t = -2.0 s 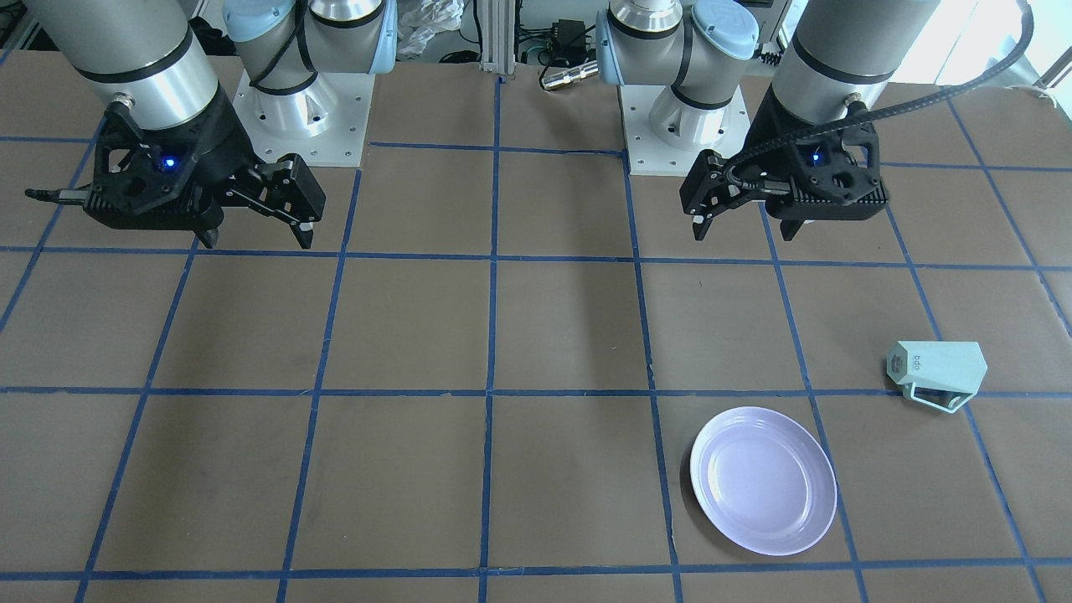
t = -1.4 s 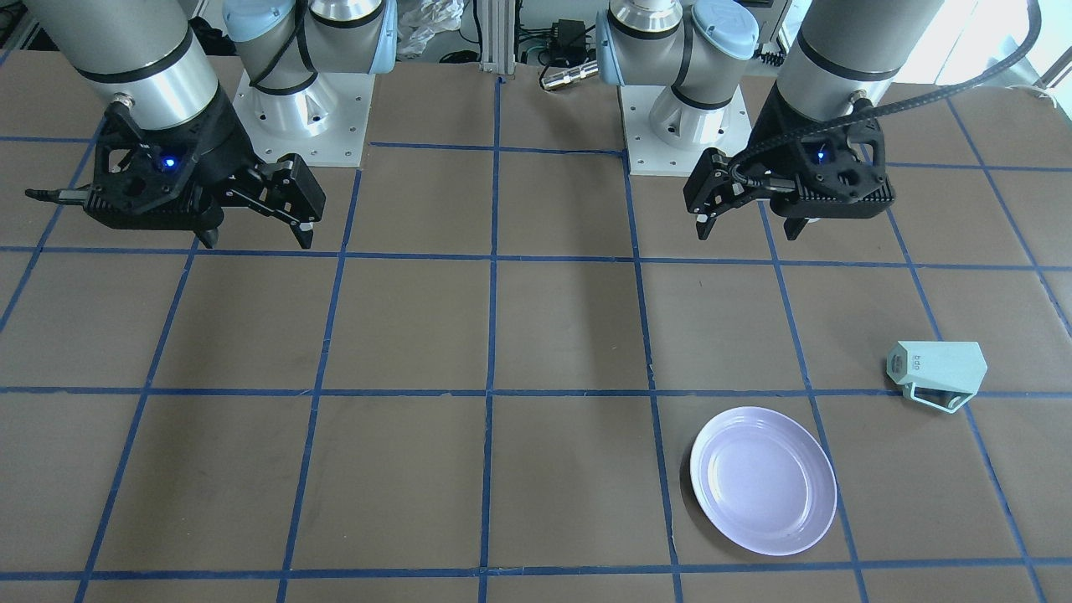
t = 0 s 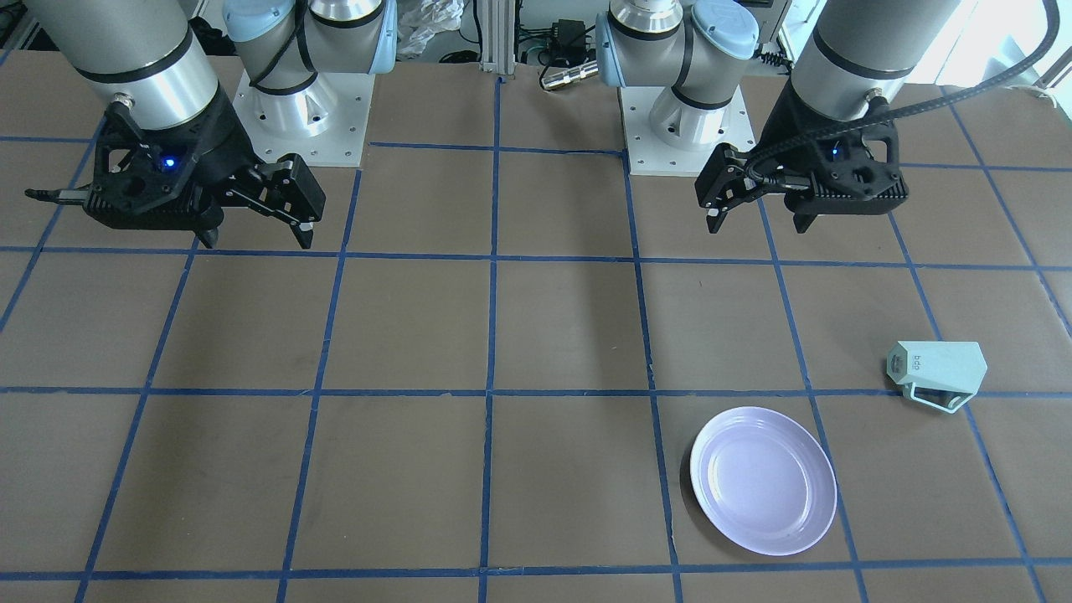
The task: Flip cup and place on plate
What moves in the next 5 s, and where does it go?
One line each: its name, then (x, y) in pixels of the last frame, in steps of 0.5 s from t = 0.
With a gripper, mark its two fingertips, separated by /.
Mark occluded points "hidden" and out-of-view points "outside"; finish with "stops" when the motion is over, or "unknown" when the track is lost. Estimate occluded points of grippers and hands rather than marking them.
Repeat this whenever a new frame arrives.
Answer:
robot's left gripper: (795, 228)/(716, 228) (885, 223)/(810, 221) (969, 228)/(902, 222) (1004, 256)/(951, 243) (1021, 295)/(978, 282) (1024, 339)/(990, 324) (987, 352)/(966, 337) (981, 357)/(969, 338) (953, 358)/(951, 335) (941, 359)/(941, 337) (936, 357)/(936, 345)

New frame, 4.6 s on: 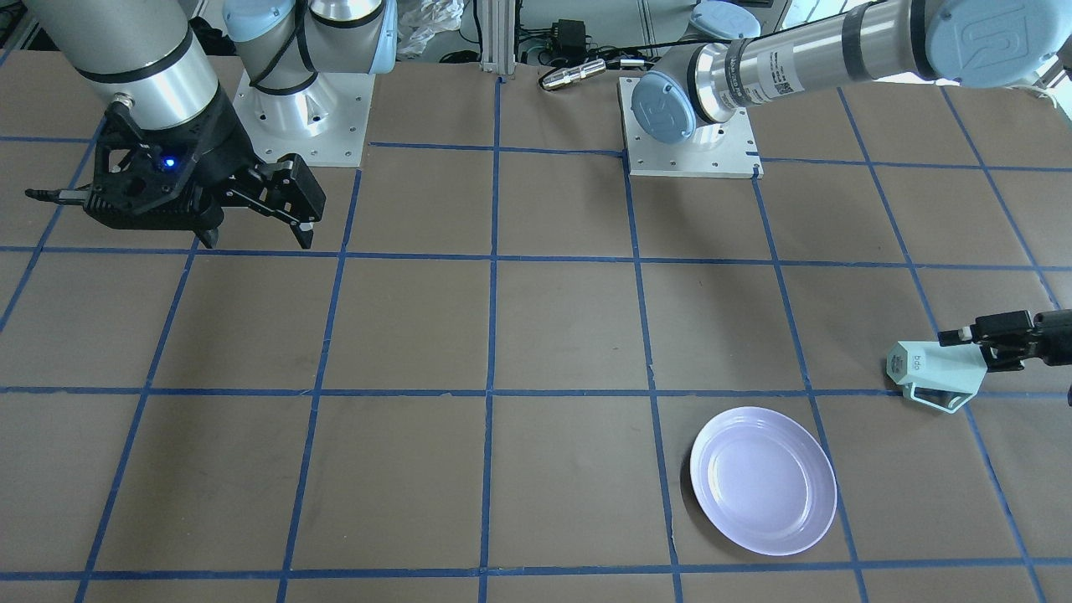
mint green faceted cup: (936, 370) (935, 369) (934, 368) (932, 360) (933, 349) (922, 328) (888, 347) (853, 368) (826, 395) (810, 428) (795, 462)
robot's left gripper: (939, 359)/(938, 339) (936, 356)/(936, 346) (943, 349)/(943, 343) (948, 342)/(947, 340) (953, 330)/(952, 328) (930, 302)/(929, 300) (882, 294)/(879, 293) (834, 323)/(830, 322) (815, 374)/(811, 372) (789, 418)/(785, 416) (778, 440)/(774, 438)

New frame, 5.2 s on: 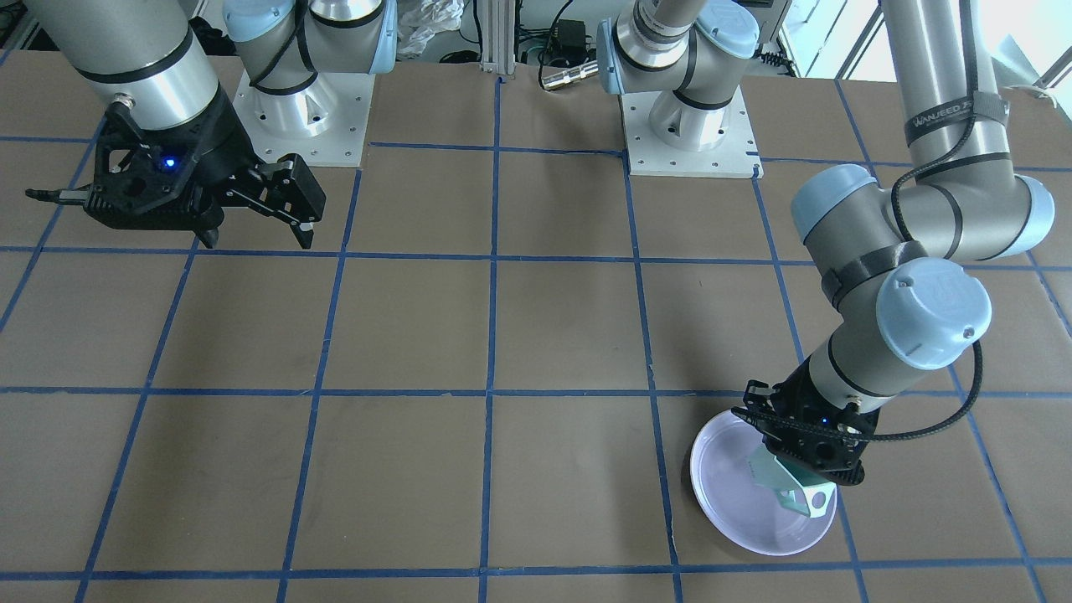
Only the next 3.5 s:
robot's left gripper: (771, 441)/(767, 439) (761, 447)/(757, 445) (758, 449)/(744, 442) (792, 430)/(725, 404) (791, 358)/(711, 340) (788, 273)/(705, 260) (772, 216)/(692, 210) (768, 208)/(688, 203)

